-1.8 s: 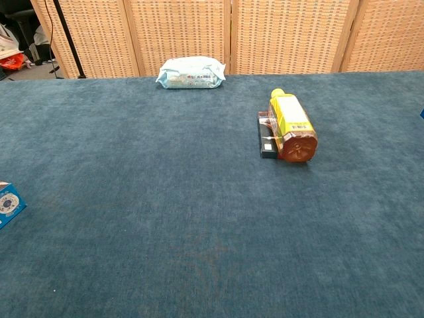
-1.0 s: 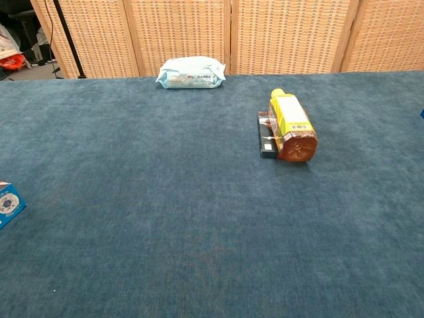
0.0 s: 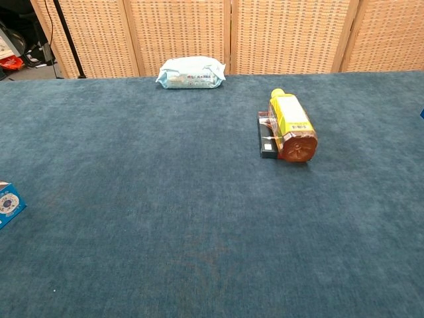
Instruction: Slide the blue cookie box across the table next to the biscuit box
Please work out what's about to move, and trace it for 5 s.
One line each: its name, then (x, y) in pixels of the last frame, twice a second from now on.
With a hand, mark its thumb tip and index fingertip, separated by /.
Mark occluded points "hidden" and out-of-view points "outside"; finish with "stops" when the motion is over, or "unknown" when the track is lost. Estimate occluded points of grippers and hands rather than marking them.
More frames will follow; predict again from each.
blue cookie box: (7, 204) (7, 204) (7, 204) (13, 207) (38, 215) (63, 225) (78, 232) (78, 232) (78, 232) (78, 232) (85, 230)
left robot hand: outside outside outside outside outside (46, 166)/(55, 131) (91, 161)/(95, 121) (28, 156)/(42, 68) (11, 193)/(36, 112) (7, 215)/(51, 138) (28, 215)/(89, 139)

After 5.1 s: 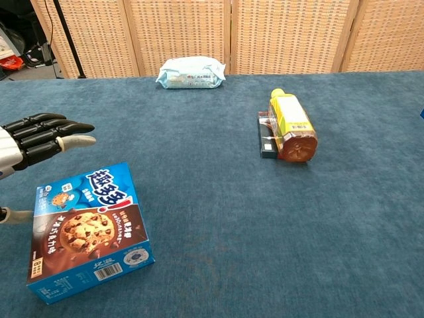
blue cookie box: (89, 229) (134, 225) (184, 218) (230, 221) (270, 226) (277, 228) stops
left robot hand: (33, 215)/(95, 140) (79, 209)/(142, 135) (134, 192)/(198, 124) (180, 190)/(247, 122) (205, 183)/(273, 110) (150, 149)/(206, 63) (1, 132)/(44, 36) outside outside outside outside
right robot hand: outside outside outside outside outside outside outside (409, 81)/(389, 47) (326, 121)/(255, 150) (216, 146)/(175, 180) (185, 183)/(164, 212)

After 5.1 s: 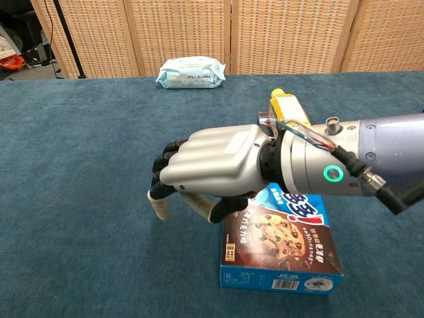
blue cookie box: (278, 229) (286, 227) (332, 213) (363, 202) (381, 191) (396, 178) (397, 174) stops
right robot hand: (182, 191)/(165, 218) (224, 231)/(227, 250) (282, 216)/(289, 232) (322, 203)/(328, 221) (353, 201)/(361, 222) (387, 188)/(396, 209) (382, 164)/(386, 191) (423, 139)/(353, 73) (423, 185)/(394, 113) (423, 209)/(399, 133) (423, 207)/(385, 133)

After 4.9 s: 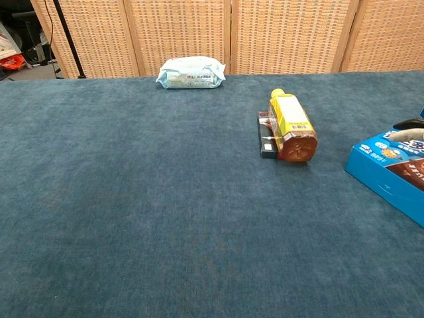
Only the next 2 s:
blue cookie box: (397, 174) (389, 159) (379, 142) (376, 131) (376, 131)
right robot hand: (423, 212)/(390, 137) (417, 186)/(367, 115) (386, 159)/(343, 93) (377, 131)/(342, 67) (405, 101)/(370, 25)

